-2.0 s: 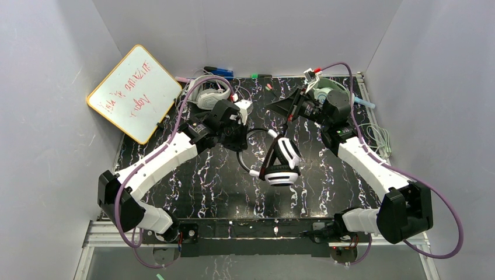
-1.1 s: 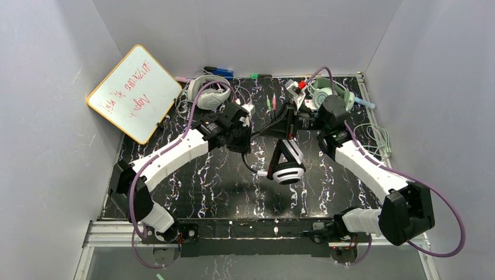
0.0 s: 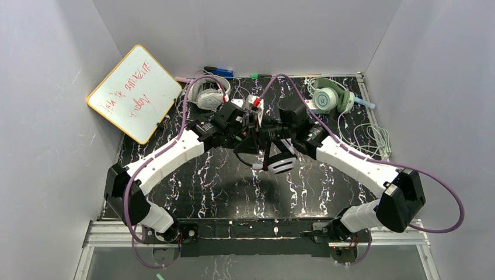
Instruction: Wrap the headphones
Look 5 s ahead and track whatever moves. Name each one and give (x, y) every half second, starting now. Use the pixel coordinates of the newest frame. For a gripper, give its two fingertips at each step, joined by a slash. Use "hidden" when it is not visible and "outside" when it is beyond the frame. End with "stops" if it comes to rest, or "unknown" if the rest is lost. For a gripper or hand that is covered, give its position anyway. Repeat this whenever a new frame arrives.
robot's right gripper: (233, 149)/(234, 144) (235, 148)/(238, 142) (244, 141)/(251, 136) (251, 136)/(260, 130) (278, 116)/(289, 115) (315, 150)/(330, 163) (323, 189)/(335, 203) (317, 185)/(326, 198) (306, 195)/(315, 207) (305, 204)/(305, 204) (308, 150)/(308, 150)

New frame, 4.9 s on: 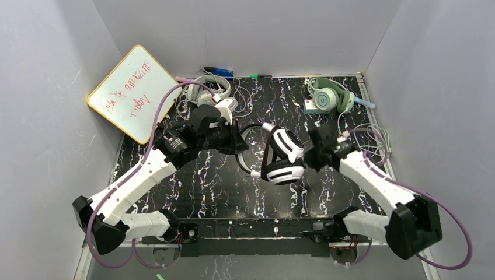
black and white headphones: (274, 154) (268, 155) (268, 160) (268, 163) (266, 163) (262, 161) (258, 162) (255, 165) (249, 172) (247, 175) (252, 168)
robot's left gripper: (247, 146)/(248, 146) (239, 147)/(240, 147) (241, 153)/(242, 154) (243, 157)/(244, 157) (238, 155)/(240, 155) (232, 156)/(234, 156) (231, 156)/(233, 156) (232, 150)/(234, 150) (227, 155)/(229, 156) (227, 157)/(229, 158) (231, 150)/(233, 151)
robot's right gripper: (307, 161)/(307, 161) (295, 104)/(295, 104) (276, 100)/(276, 100) (249, 131)/(249, 131) (247, 152)/(247, 152) (245, 157)/(245, 157) (250, 153)/(250, 153) (248, 156)/(248, 156) (243, 169)/(243, 169) (242, 175)/(242, 172) (240, 169)/(242, 157)

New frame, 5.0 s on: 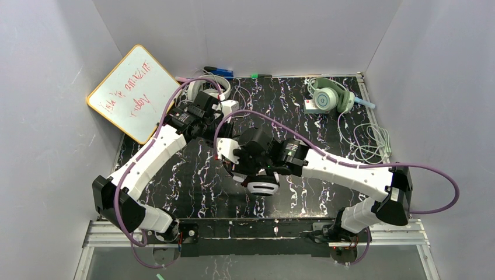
black and white headphones: (253, 167) (257, 161) (257, 159) (258, 157) (263, 155) (258, 148) (251, 150) (251, 153) (252, 152) (226, 148) (198, 153)
robot's left gripper: (231, 150)/(233, 150) (233, 146)/(235, 146) (232, 145)/(234, 145) (231, 145)/(233, 145) (237, 146)/(239, 146) (230, 141)/(232, 141) (222, 147)/(225, 147) (223, 154)/(225, 154) (225, 152)/(227, 151) (198, 156)/(200, 155) (171, 170)/(172, 168)
robot's right gripper: (240, 169)/(242, 157) (235, 168)/(237, 157) (237, 163)/(237, 160) (239, 162)/(242, 153) (237, 160)/(243, 141) (228, 160)/(237, 141) (234, 140)/(240, 134) (276, 133)/(285, 131) (288, 137)/(298, 136) stops

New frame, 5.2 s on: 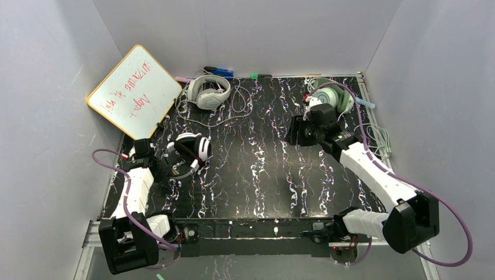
mint green headphones: (333, 96) (333, 96) (333, 96) (325, 106) (317, 117) (317, 119) (319, 119) (318, 107) (283, 160) (270, 172) (268, 171)
small white box: (316, 107) hidden (316, 107) (309, 114) (300, 122) (298, 123) (298, 122) (298, 123) (298, 123) hidden hidden
robot's left gripper: (168, 175)/(169, 173) (157, 178)/(168, 157) (180, 142)/(200, 129) (203, 138)/(225, 133) (209, 137)/(230, 133) (215, 141)/(236, 138) (216, 143)/(237, 141) (215, 143)/(236, 141) (210, 143)/(232, 140) (210, 151)/(231, 149) (232, 174)/(255, 174)
robot's right gripper: (286, 138)/(298, 138) (285, 110)/(306, 111) (317, 84)/(337, 86) (320, 92)/(337, 97) (296, 112)/(316, 114) (297, 114)/(320, 115) (301, 115)/(314, 116) (304, 103)/(313, 104) (262, 168)/(270, 166) (245, 158)/(265, 151) (273, 157)/(292, 155)

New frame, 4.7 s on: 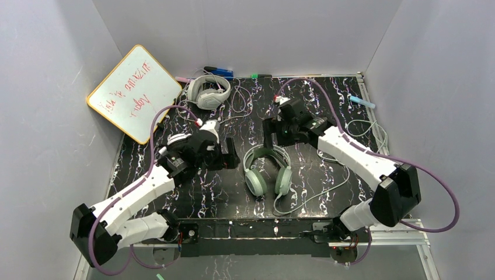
mint green headphones: (268, 171) (268, 170) (268, 170) (268, 172) (268, 173) (265, 169) (270, 152) (277, 133) (290, 112) stops
robot's left gripper: (217, 162)/(240, 160) (239, 180)/(263, 180) (248, 175)/(269, 176) (241, 162)/(248, 165) (243, 162)/(249, 167) (243, 160)/(249, 164) (231, 144)/(253, 157) (224, 146)/(245, 158) (244, 148)/(261, 161) (256, 142)/(274, 155) (277, 141)/(291, 158)
robot's right gripper: (264, 146)/(284, 142) (276, 164)/(295, 162) (277, 161)/(297, 160) (280, 161)/(300, 156) (277, 164)/(296, 159) (288, 165)/(294, 163) (294, 159)/(296, 158) (310, 132)/(312, 132) (324, 108)/(326, 108) (323, 104)/(324, 105) (317, 106)/(319, 106)

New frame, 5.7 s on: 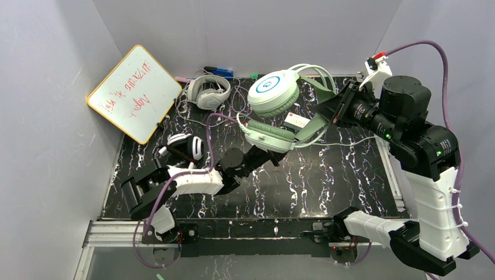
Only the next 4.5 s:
mint green headphones: (288, 108) (278, 143) (267, 157) (255, 171) (257, 182) (261, 180) (276, 160) (284, 142) (285, 125) (280, 116)
robot's left gripper: (295, 139)/(296, 140) (251, 106)/(252, 106) (263, 136)/(264, 136) (269, 142)/(270, 143) (256, 131)/(256, 131) (249, 121)/(250, 122) (253, 129)/(254, 130) (257, 138)/(258, 138) (272, 143)/(274, 143) (272, 145)/(276, 147)
robot's right gripper: (316, 106)/(317, 106) (298, 137)/(300, 137) (293, 139)/(294, 139) (275, 153)/(276, 152) (284, 172)/(285, 171) (293, 172)/(294, 172) (308, 157)/(310, 157) (323, 143)/(324, 143) (317, 129)/(318, 129) (313, 115)/(315, 116)

